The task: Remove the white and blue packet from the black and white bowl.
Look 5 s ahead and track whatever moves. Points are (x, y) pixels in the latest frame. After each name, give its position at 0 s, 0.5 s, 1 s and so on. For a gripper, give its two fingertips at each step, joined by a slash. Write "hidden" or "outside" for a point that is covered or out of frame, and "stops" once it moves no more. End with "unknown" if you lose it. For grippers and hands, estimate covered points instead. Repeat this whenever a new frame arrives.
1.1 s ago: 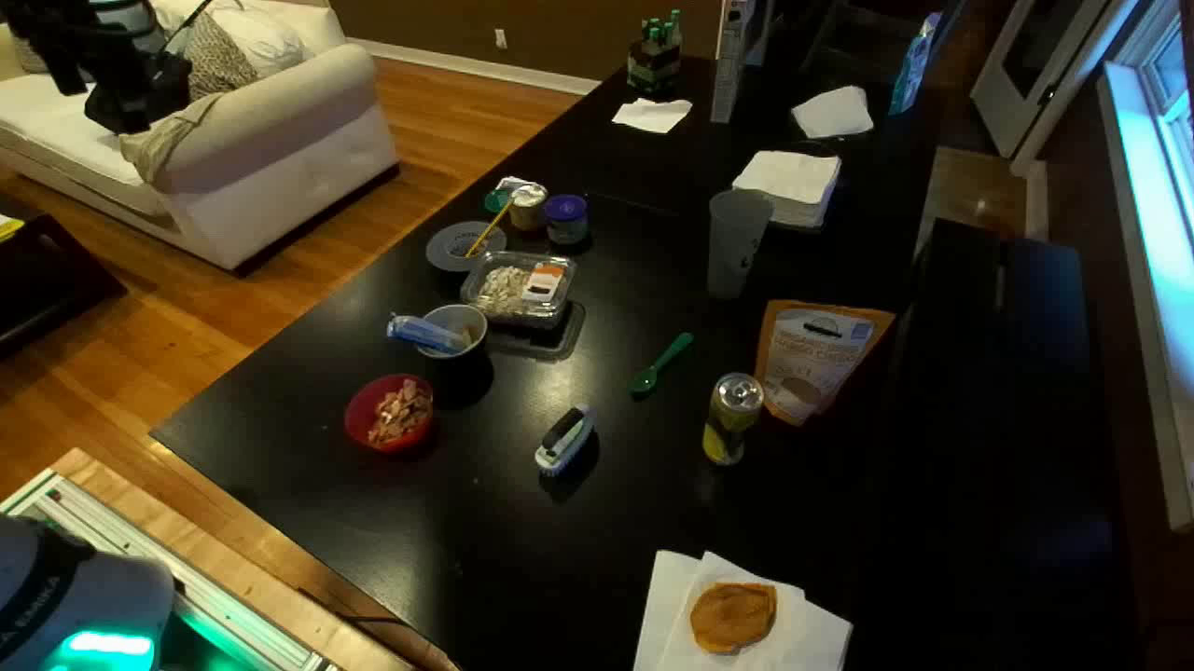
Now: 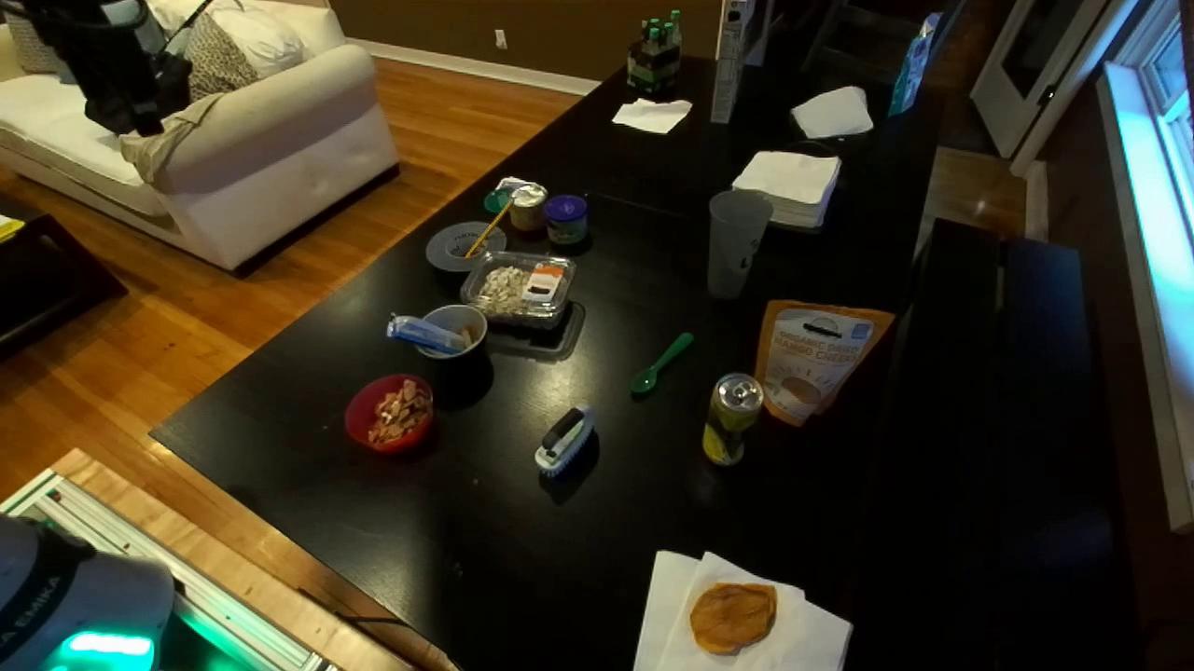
gripper: (153, 132)/(105, 100) (215, 160)/(201, 135) (262, 201)/(267, 170) (301, 252)/(318, 219) (348, 307)/(365, 272) (353, 318)/(371, 284) (370, 335)/(386, 300) (391, 342)/(402, 305) (411, 347)/(420, 313) (416, 341)/(422, 321) (421, 336)/(424, 323)

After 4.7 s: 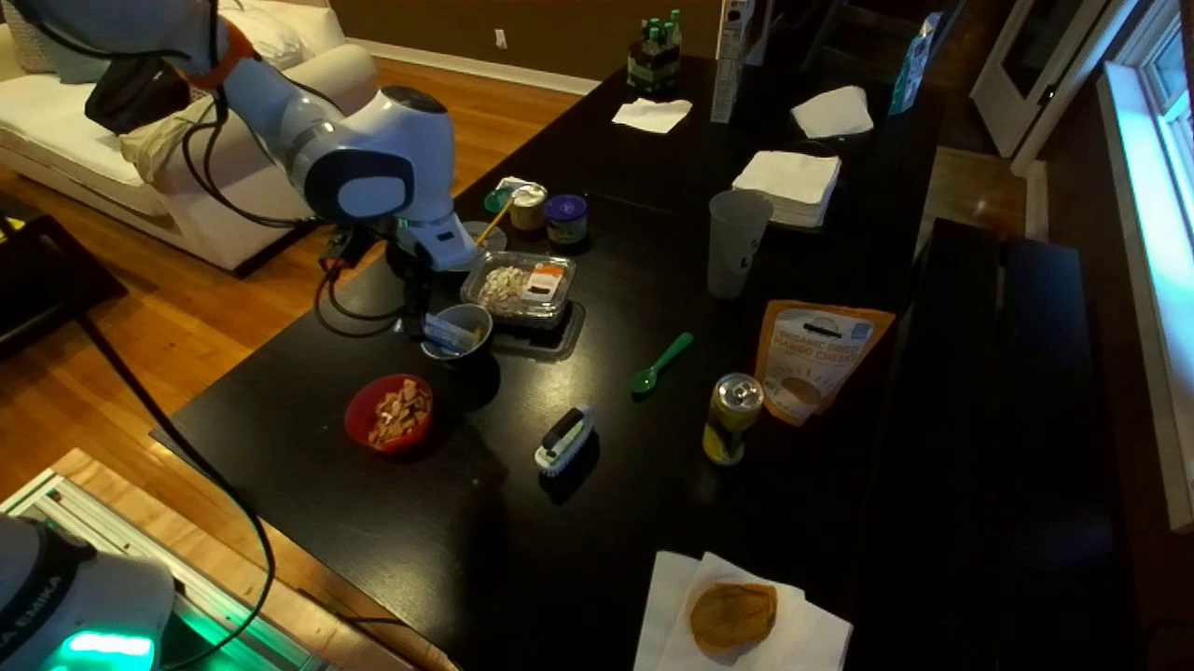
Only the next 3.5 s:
white and blue packet: (437, 332) (443, 325) (439, 312) (439, 310) (431, 319) (412, 326) stops
gripper: (418, 339)/(422, 322) (424, 333)/(427, 320) (419, 312)/(422, 304) (408, 287)/(410, 276) (401, 264)/(402, 254) (393, 263)/(394, 252) (367, 281)/(381, 254) (333, 268)/(362, 234)

